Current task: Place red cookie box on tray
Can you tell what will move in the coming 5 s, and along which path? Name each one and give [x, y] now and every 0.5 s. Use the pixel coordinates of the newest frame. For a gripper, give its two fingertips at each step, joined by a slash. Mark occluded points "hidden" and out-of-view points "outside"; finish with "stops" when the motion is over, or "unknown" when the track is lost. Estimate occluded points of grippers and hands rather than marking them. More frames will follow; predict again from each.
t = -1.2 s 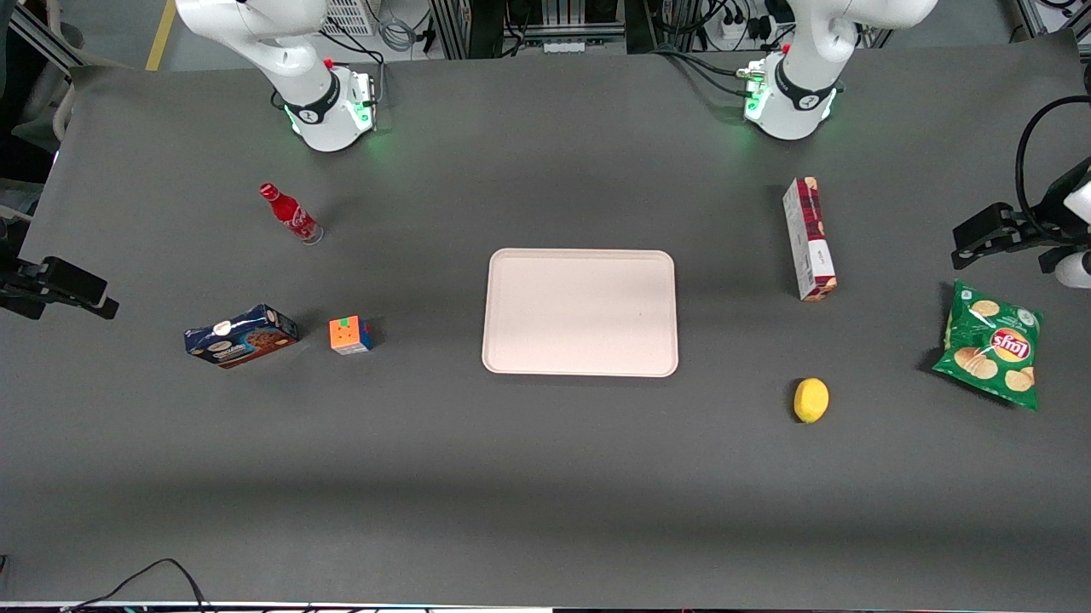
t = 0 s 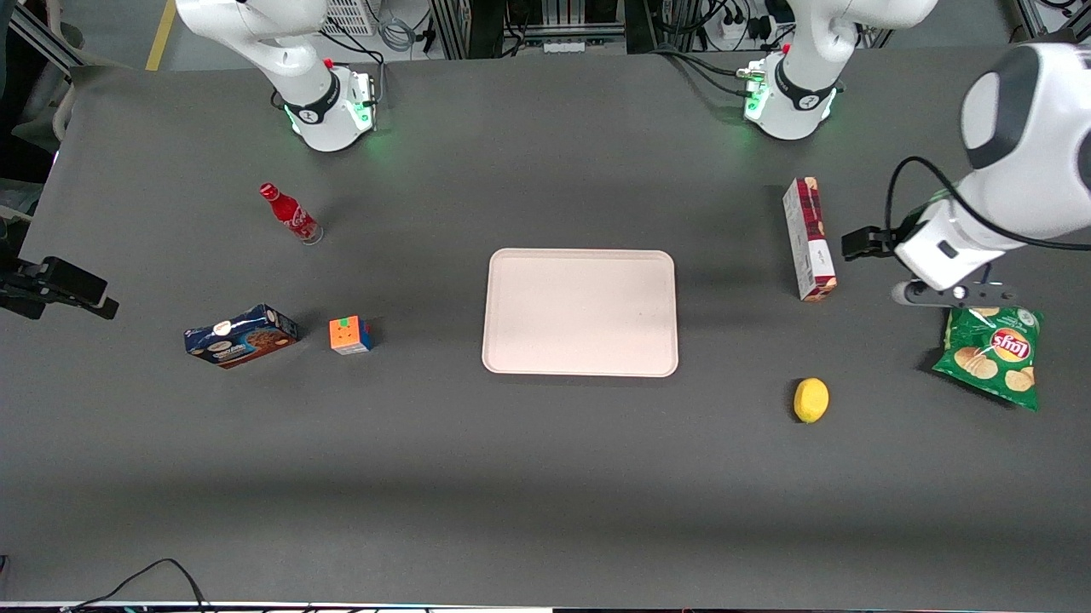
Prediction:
red cookie box: [810, 238] [810, 238] [810, 238] [810, 238] [810, 238] [811, 238] [831, 246] [838, 254] [786, 261] [711, 283] [635, 306]
gripper: [850, 254]/[911, 255] [813, 249]/[865, 252] [804, 252]/[851, 255] [798, 246]/[843, 249] [795, 242]/[838, 245] [807, 245]/[820, 245] [819, 250]/[828, 250] [848, 267]/[858, 268] [765, 269]/[775, 270] [647, 291]/[656, 291] [629, 310]/[637, 310]

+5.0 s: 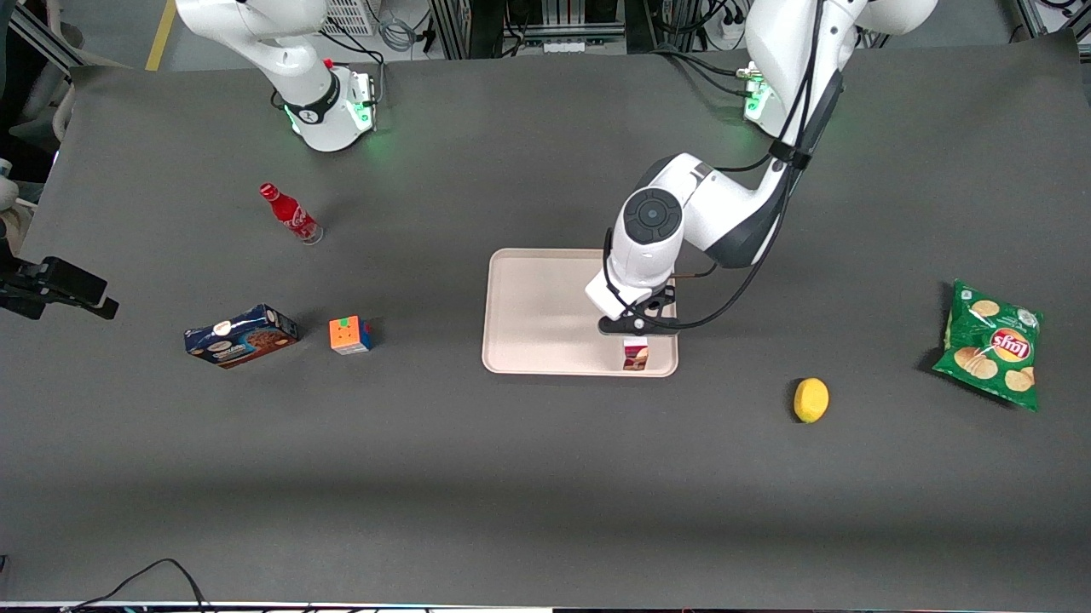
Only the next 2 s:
gripper: [629, 310]/[637, 310] [637, 311]/[644, 312] [636, 315]/[657, 316] [628, 323]/[676, 322] [717, 335]/[776, 328]

